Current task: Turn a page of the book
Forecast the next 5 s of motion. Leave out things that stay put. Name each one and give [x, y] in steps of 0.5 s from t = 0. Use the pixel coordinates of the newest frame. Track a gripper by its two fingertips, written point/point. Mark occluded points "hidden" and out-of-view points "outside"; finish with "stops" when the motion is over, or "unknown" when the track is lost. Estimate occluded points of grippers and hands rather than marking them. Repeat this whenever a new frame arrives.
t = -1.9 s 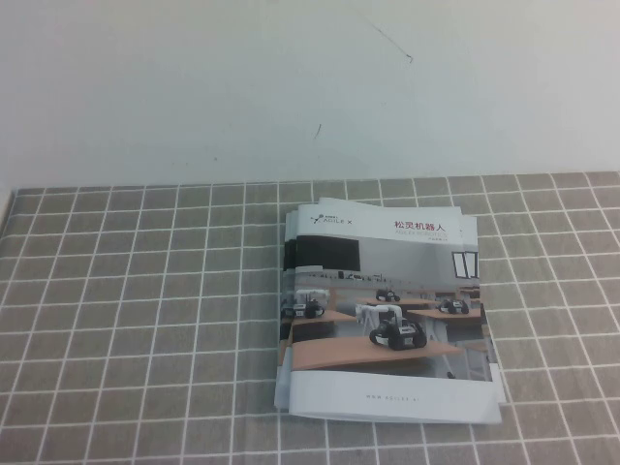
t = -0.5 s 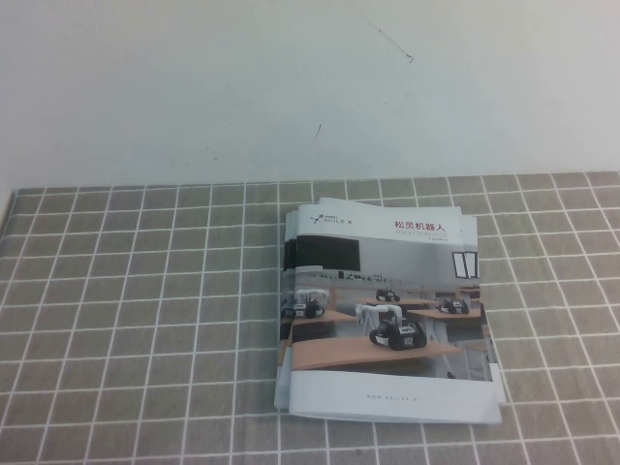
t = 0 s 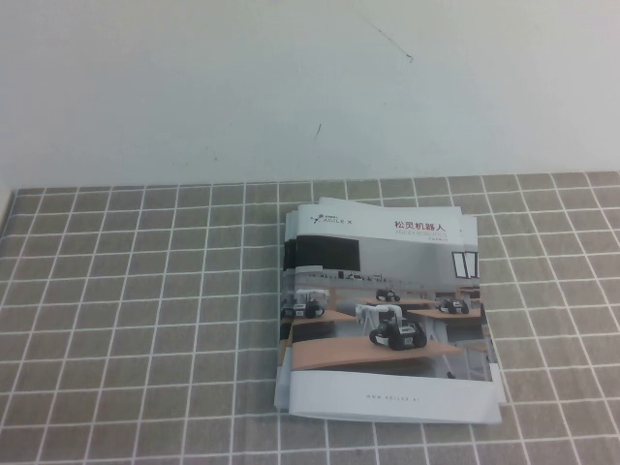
booklet with robot photo cover: [387, 316] [387, 316] [387, 316] [387, 316] [386, 316] [384, 317] [384, 317] [384, 317] [379, 313] [373, 309] [374, 312]
robot's left gripper: outside outside outside [66, 302]/[66, 302] [217, 259]/[217, 259] [319, 301]/[319, 301] [314, 309]/[314, 309] stops
robot's right gripper: outside outside outside outside [558, 323]/[558, 323] [512, 307]/[512, 306] [479, 308]/[499, 310] [462, 327]/[482, 333] [448, 327]/[466, 334] [444, 300]/[461, 308] [451, 320]/[468, 326]

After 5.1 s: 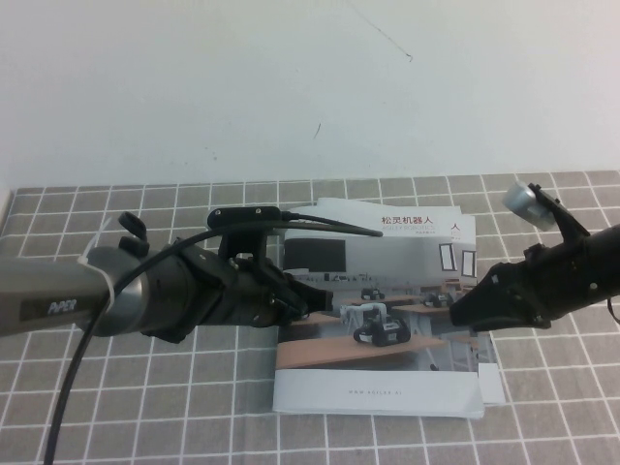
booklet with robot photo cover: [374, 312] [374, 312] [374, 312] [374, 312] [374, 312] [374, 312] [374, 312] [374, 312] [371, 311] [364, 309] [361, 308]
robot's right gripper: [450, 320]/[467, 325] [463, 320]/[483, 323] [446, 313]/[467, 315] [443, 324]/[463, 327] [443, 330]/[463, 333] [448, 343]/[467, 345] [454, 332]/[474, 335] [452, 329]/[471, 334] [443, 327]/[461, 333] [430, 294]/[445, 300] [417, 296]/[431, 302]

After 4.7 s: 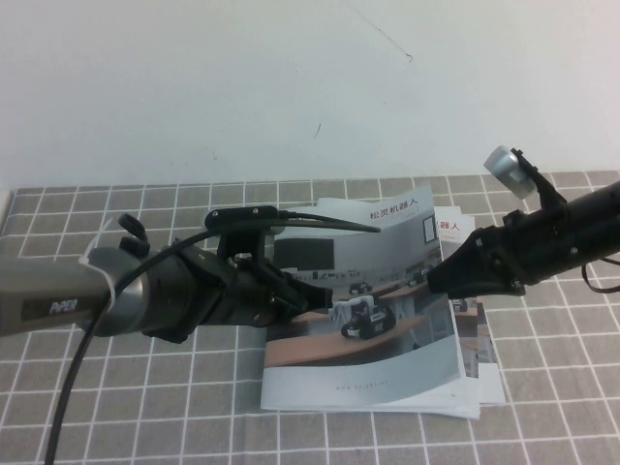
booklet with robot photo cover: [361, 308] [361, 307] [361, 304] [361, 301] [364, 309] [364, 309] [363, 311] [360, 307] [357, 303] [353, 298] [348, 293]
robot's left gripper: [312, 307]/[312, 307] [312, 307]/[312, 307] [313, 306]/[314, 306] [333, 233]/[333, 233] [438, 289]/[438, 289] [344, 292]/[344, 292] [294, 322]/[295, 322] [290, 330]/[290, 330] [289, 329]/[289, 329] [297, 296]/[297, 296] [432, 325]/[432, 325]
robot's right gripper: [427, 286]/[441, 293] [424, 295]/[439, 300] [425, 300]/[440, 305] [411, 230]/[425, 237] [393, 230]/[408, 235] [444, 296]/[465, 294] [435, 305]/[458, 305] [418, 309]/[440, 311] [412, 289]/[433, 291] [385, 266]/[403, 272] [356, 199]/[371, 208]

